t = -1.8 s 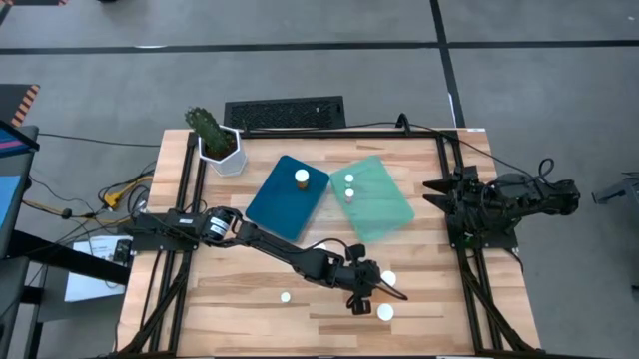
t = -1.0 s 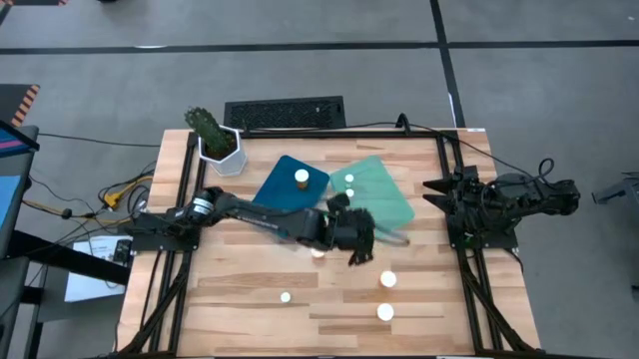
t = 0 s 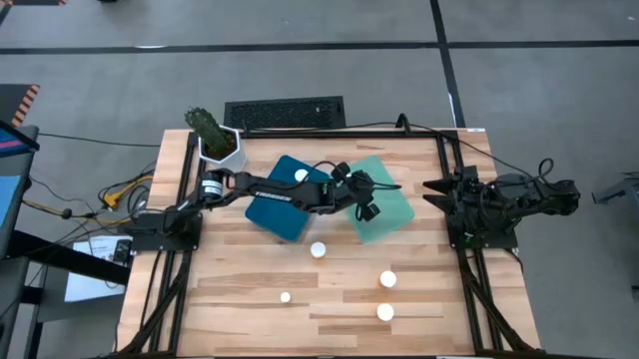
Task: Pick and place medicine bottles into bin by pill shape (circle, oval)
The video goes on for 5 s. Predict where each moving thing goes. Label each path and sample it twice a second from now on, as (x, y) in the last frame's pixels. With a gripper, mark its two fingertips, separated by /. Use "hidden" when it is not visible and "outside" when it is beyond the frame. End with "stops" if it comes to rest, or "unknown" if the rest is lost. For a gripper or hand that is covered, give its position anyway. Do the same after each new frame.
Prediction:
robot's left gripper: (369, 183)/(374, 189) (372, 191)/(375, 198) (371, 194)/(374, 201) (373, 198)/(375, 205) (369, 201)/(371, 207) (367, 200)/(370, 209) (366, 198)/(370, 210) (367, 190)/(371, 203) (349, 220)/(352, 235) (308, 280)/(314, 296) (292, 292)/(299, 306)

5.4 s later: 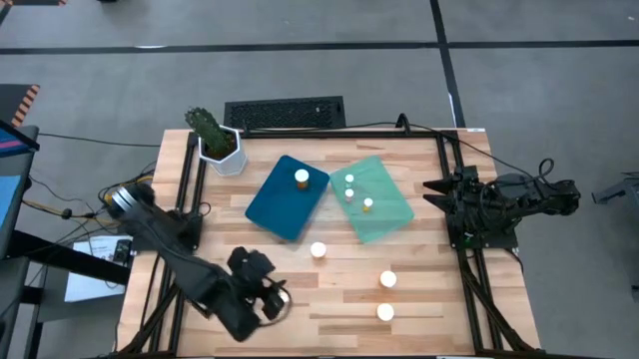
robot's left gripper: (276, 267)/(286, 279) (303, 285)/(307, 301) (291, 291)/(294, 306) (288, 291)/(290, 306) (288, 290)/(290, 305) (288, 293)/(289, 302) (293, 293)/(295, 301) (333, 223)/(337, 231) (365, 205)/(368, 212) (370, 215)/(372, 223) (365, 217)/(367, 224)

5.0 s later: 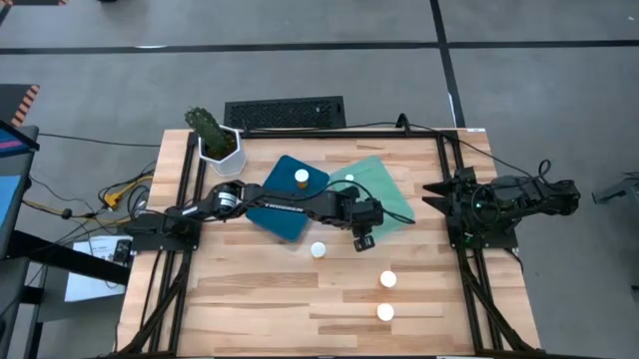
robot's left gripper: (365, 217)/(367, 224) (364, 214)/(366, 222) (363, 215)/(365, 222) (363, 214)/(365, 222) (362, 211)/(366, 223) (359, 205)/(364, 220) (336, 228)/(339, 245) (325, 259)/(326, 277) (323, 233)/(328, 249) (326, 243)/(328, 266) (323, 239)/(324, 262)

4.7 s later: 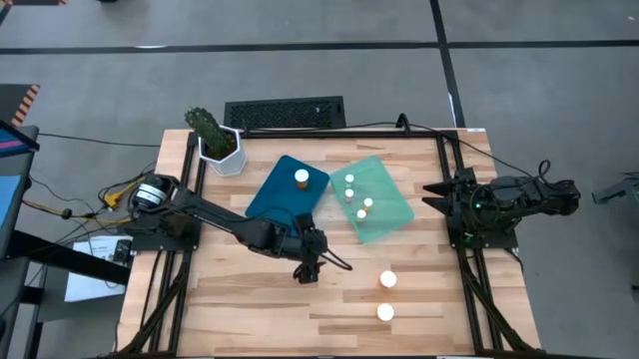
robot's left gripper: (322, 237)/(325, 260) (322, 242)/(323, 264) (321, 244)/(322, 259) (330, 243)/(334, 258) (292, 199)/(299, 214) (271, 180)/(281, 192) (278, 185)/(280, 203) (286, 197)/(274, 212) (288, 208)/(274, 220) stops

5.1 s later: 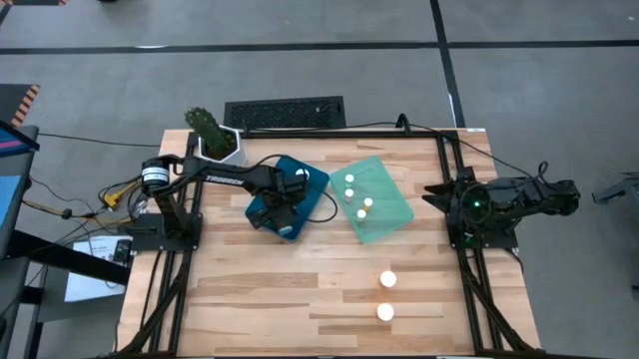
large amber medicine bottle: (282, 223) (284, 221) (285, 208) (301, 188) (308, 201) (303, 236) (299, 270) (300, 275) (300, 282) stops
robot's left gripper: (287, 212)/(274, 220) (285, 213)/(277, 219) (285, 201)/(279, 210) (293, 178)/(293, 189) (311, 214)/(311, 226) (296, 258)/(296, 270) (297, 270)/(300, 280) (303, 272)/(307, 284) (303, 277)/(309, 294) (294, 270)/(300, 288) (289, 272)/(291, 292)

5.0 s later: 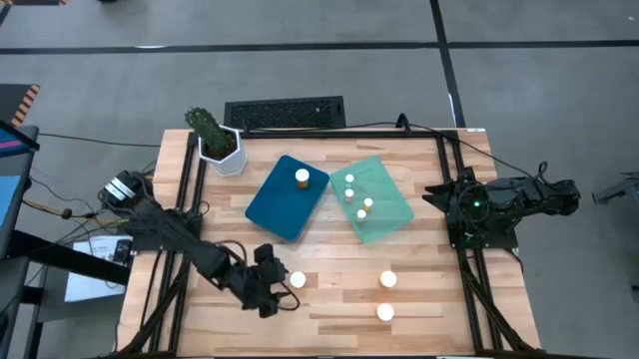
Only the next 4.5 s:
large amber medicine bottle: (298, 280) (298, 280) (298, 280) hidden hidden hidden hidden (287, 199) (279, 188) (280, 190)
robot's left gripper: (289, 272)/(291, 292) (302, 264)/(299, 284) (301, 271)/(296, 291) (302, 272)/(297, 291) (303, 273)/(298, 291) (303, 274)/(299, 288) (305, 253)/(303, 268) (284, 183)/(287, 198) stops

